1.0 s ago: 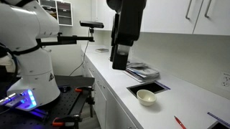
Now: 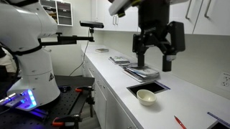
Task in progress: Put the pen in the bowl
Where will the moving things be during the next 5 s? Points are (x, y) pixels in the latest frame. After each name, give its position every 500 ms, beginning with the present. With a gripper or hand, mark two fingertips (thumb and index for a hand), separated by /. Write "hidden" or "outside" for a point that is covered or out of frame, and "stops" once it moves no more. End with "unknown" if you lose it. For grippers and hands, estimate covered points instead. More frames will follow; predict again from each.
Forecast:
red pen: (181, 123) (181, 123) (181, 123) (181, 123) (181, 123) (181, 123) (181, 123) (181, 124) (180, 117) (178, 106) (165, 97)
human hand: outside outside outside outside outside outside outside outside outside (17, 66)/(14, 69) (12, 64)/(8, 67)
gripper: (167, 71)/(143, 67) (184, 80)/(161, 78) (189, 89)/(167, 87) (184, 94)/(164, 92) (187, 112)/(169, 110) (186, 117)/(170, 114) (187, 122)/(172, 120) (183, 124)/(176, 123) (181, 122)/(179, 122) (183, 102)/(180, 102) (162, 91)/(160, 91)

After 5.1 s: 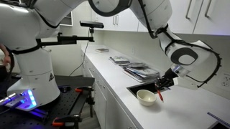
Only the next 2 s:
red pen: (160, 95) (146, 90) (146, 91) (146, 92) (146, 93)
gripper: (158, 89)/(157, 89) (144, 84)/(143, 84) (142, 82)/(140, 82) (142, 85)/(141, 85) (148, 89)/(145, 89)

